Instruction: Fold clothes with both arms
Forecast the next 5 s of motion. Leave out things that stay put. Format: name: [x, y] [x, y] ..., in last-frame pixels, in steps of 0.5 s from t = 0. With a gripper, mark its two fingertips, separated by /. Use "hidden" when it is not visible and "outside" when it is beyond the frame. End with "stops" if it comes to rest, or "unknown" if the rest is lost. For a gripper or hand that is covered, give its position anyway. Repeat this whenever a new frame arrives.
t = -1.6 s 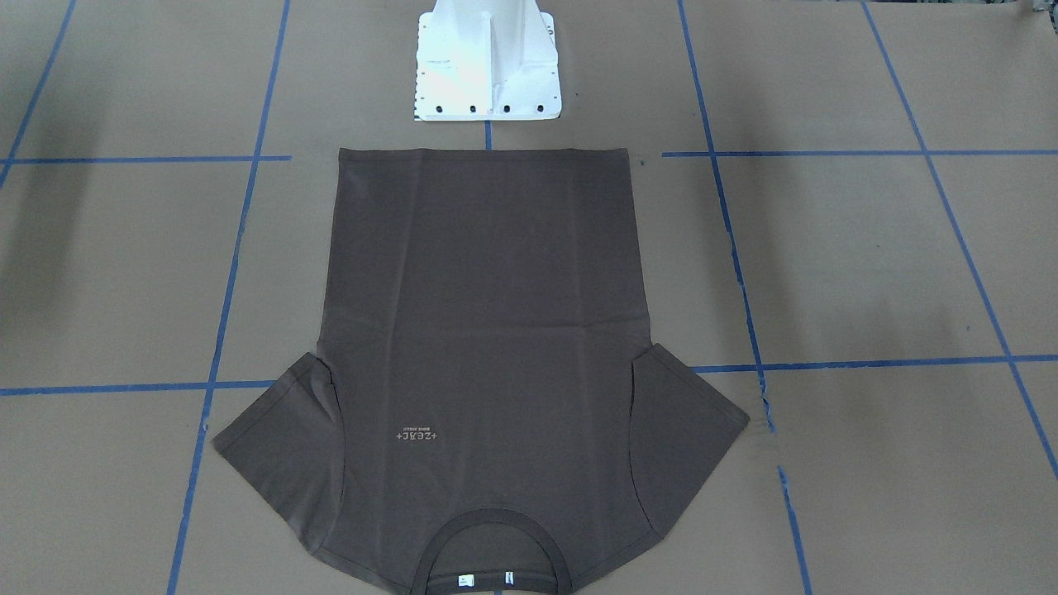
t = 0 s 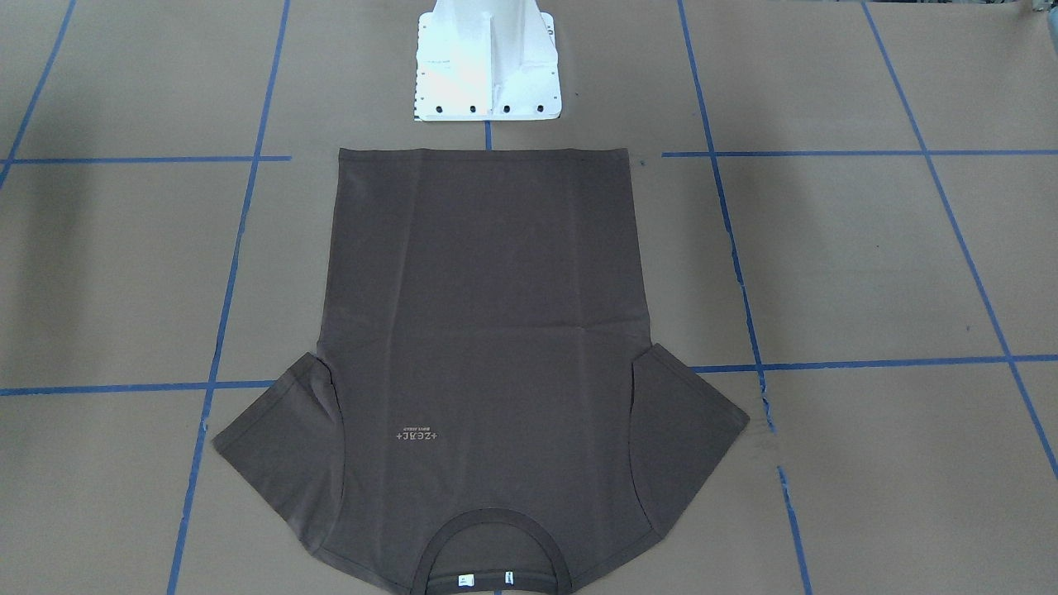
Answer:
robot's left gripper: outside outside [1014, 347]/[934, 308] [984, 346]/[908, 305] stops
robot's right gripper: outside outside [11, 376]/outside [156, 438]/[98, 442] [221, 451]/[175, 453] [241, 442]/[200, 443] [244, 440]/[207, 442] [226, 445]/[226, 445] [247, 449]/[247, 449] [319, 441]/[319, 441] [367, 436]/[366, 436]

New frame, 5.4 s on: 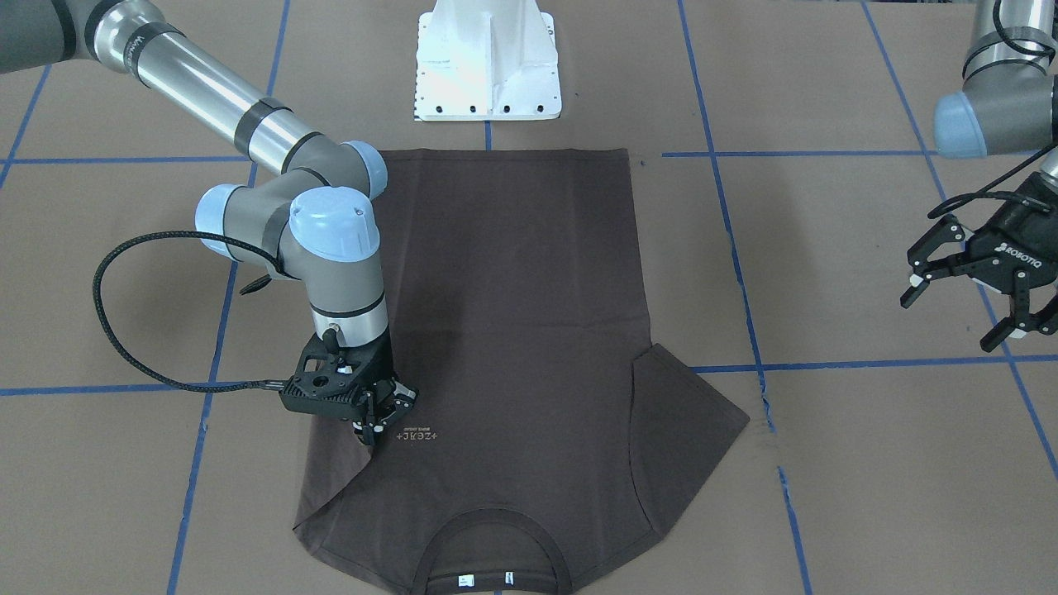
robot's left gripper: [980, 346]/[905, 306] [979, 346]/[904, 305] [907, 350]/[838, 312] [793, 372]/[748, 361] [778, 427]/[743, 427] [764, 440]/[731, 440] [762, 437]/[729, 436] [760, 434]/[728, 432] [752, 426]/[721, 425] [744, 423]/[720, 422] [718, 417]/[717, 417]
robot's right gripper: [374, 440]/[374, 440] [407, 452]/[367, 445] [342, 453]/[265, 453] [139, 428]/[55, 442] [92, 410]/[9, 425] stops

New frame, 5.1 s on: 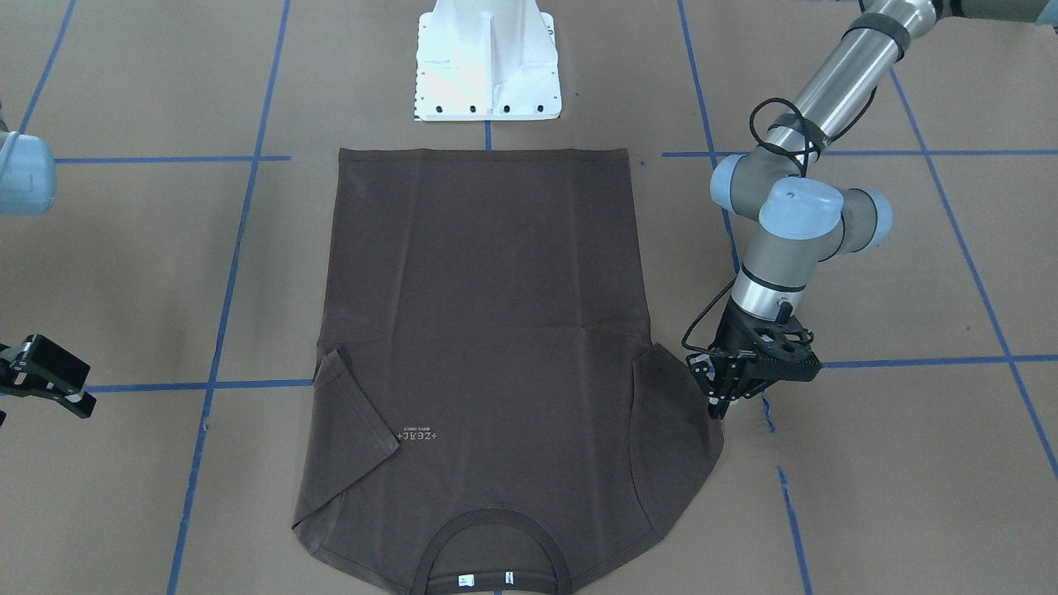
robot's left gripper: [713, 415]/[712, 415] [643, 402]/[642, 402] [606, 411]/[604, 411] [593, 416]/[591, 416] [608, 408]/[580, 406] [643, 347]/[583, 334] [637, 271]/[583, 255] [634, 188]/[589, 176] [627, 154]/[604, 151] stops
robot's right gripper: [89, 411]/[5, 425] [92, 411]/[9, 425] [94, 410]/[11, 424] [94, 410]/[11, 424] [108, 402]/[27, 416] [176, 332]/[104, 342] [281, 211]/[222, 215] [327, 166]/[275, 166] stops

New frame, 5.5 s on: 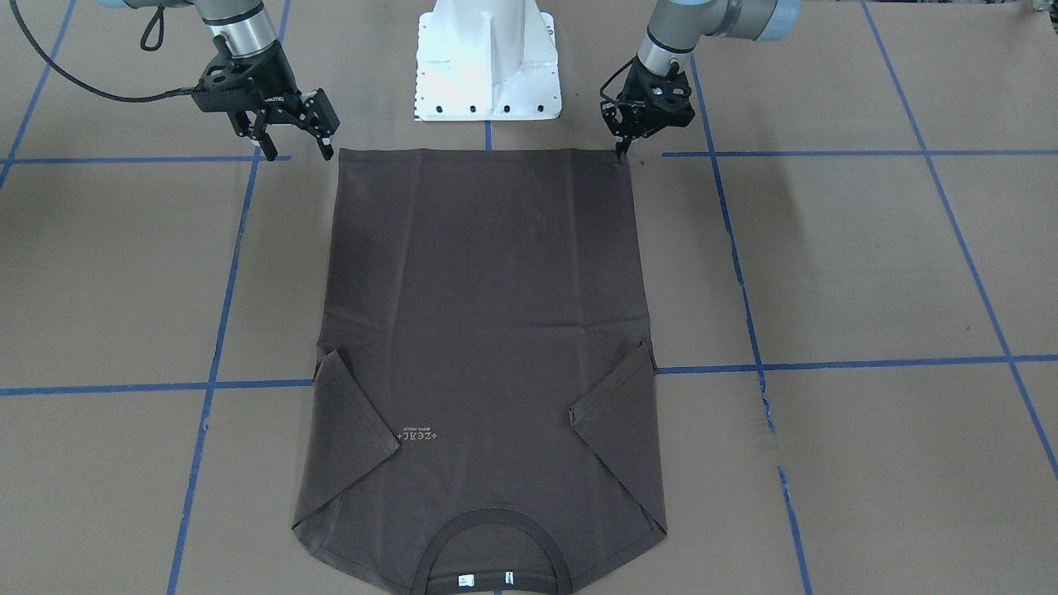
dark brown T-shirt: [483, 375] [483, 375] [483, 375] [483, 375] [483, 375] [483, 363] [483, 339] [483, 315] [484, 282] [487, 256] [489, 293]
robot's left gripper: [619, 153]/[618, 153] [614, 151]/[614, 151] [609, 156]/[608, 155] [608, 160]/[607, 160] [609, 161]/[609, 161] [610, 161]/[609, 161] [610, 162]/[609, 162] [606, 129]/[605, 129] [609, 10]/[608, 10] [612, 57]/[611, 57] [637, 166]/[636, 166]
robot's right gripper: [329, 159]/[277, 160] [335, 156]/[287, 155] [352, 143]/[307, 140] [353, 146]/[324, 141] [361, 153]/[333, 148] [360, 154]/[337, 149] [348, 156]/[348, 156] [346, 134]/[346, 134] [332, 35]/[331, 35] [331, 62]/[330, 62] [306, 163]/[305, 163]

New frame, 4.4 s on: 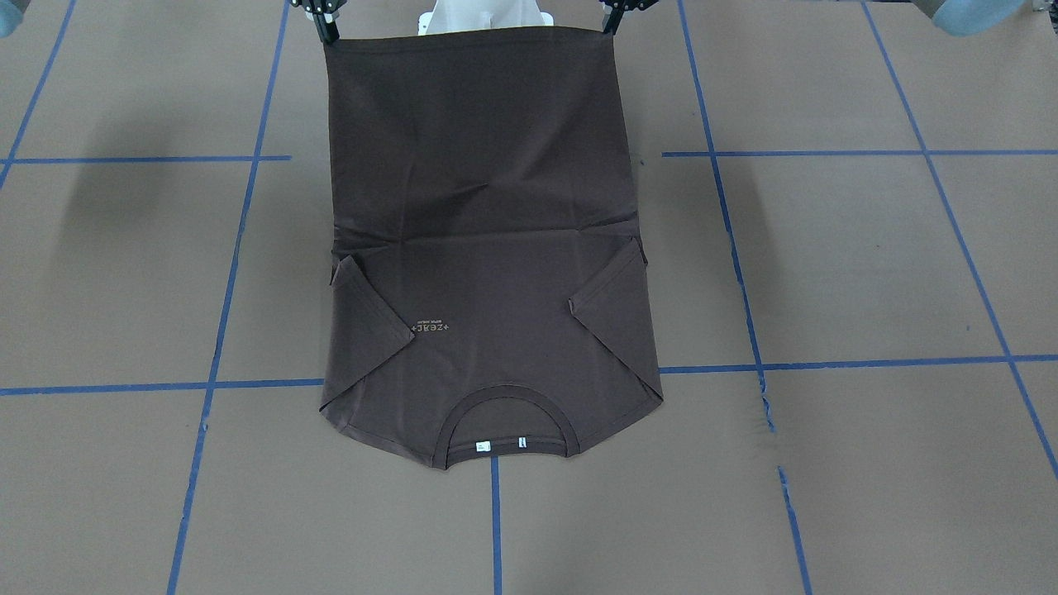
dark brown T-shirt: [486, 246] [488, 283] [490, 321] [491, 342] [489, 344] stops
robot's left gripper: [609, 33]/[608, 33] [631, 132]/[630, 132] [642, 275]/[641, 275] [644, 373]/[644, 372] [657, 390]/[656, 390] [666, 396]/[665, 396] [686, 395]/[659, 389] [712, 314]/[655, 298] [668, 263]/[646, 259] [647, 247]/[626, 243] [639, 243]/[624, 240]
robot's right gripper: [332, 43]/[330, 43] [310, 129]/[309, 129] [319, 267]/[318, 267] [337, 366]/[336, 366] [304, 412]/[303, 411] [302, 414]/[301, 414] [322, 417]/[293, 408] [330, 402]/[265, 391] [325, 395]/[259, 386] stops

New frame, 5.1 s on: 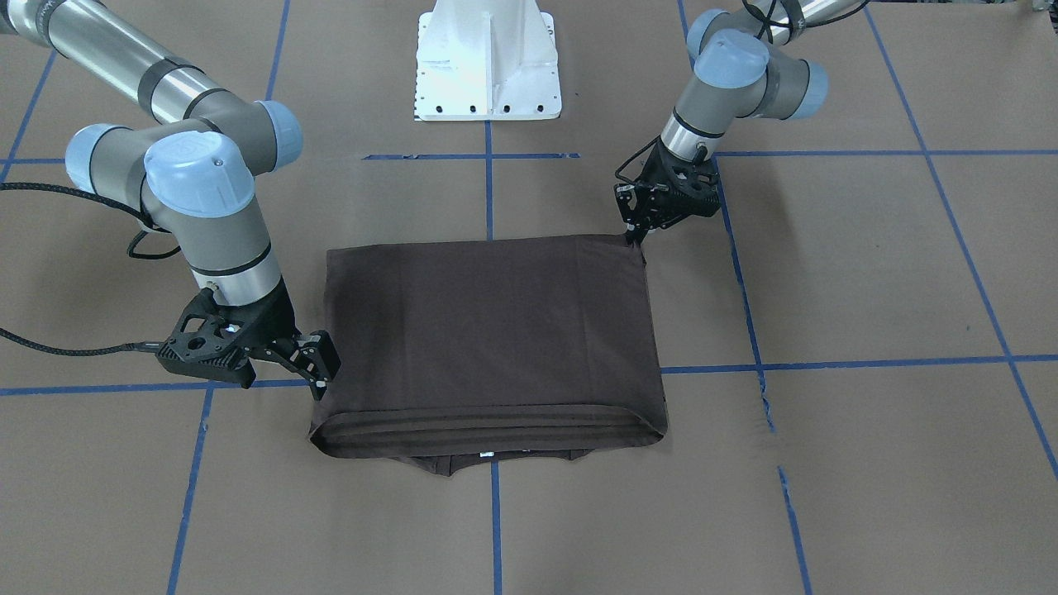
dark brown T-shirt: [491, 350] [513, 367] [536, 384] [559, 402] [587, 425] [602, 436] stops
robot's left gripper: [637, 243]/[625, 241] [635, 244]/[635, 244] [705, 313]/[704, 313] [750, 445]/[749, 445] [791, 508]/[790, 508] [801, 488]/[761, 480] [801, 458]/[734, 440] [782, 448]/[717, 431] stops
robot's right gripper: [319, 395]/[254, 385] [319, 395]/[254, 384] [321, 394]/[256, 384] [323, 393]/[258, 383] [332, 390]/[268, 380] [383, 389]/[321, 377] [470, 412]/[431, 404] [486, 407]/[459, 402] [472, 412]/[450, 410] stops

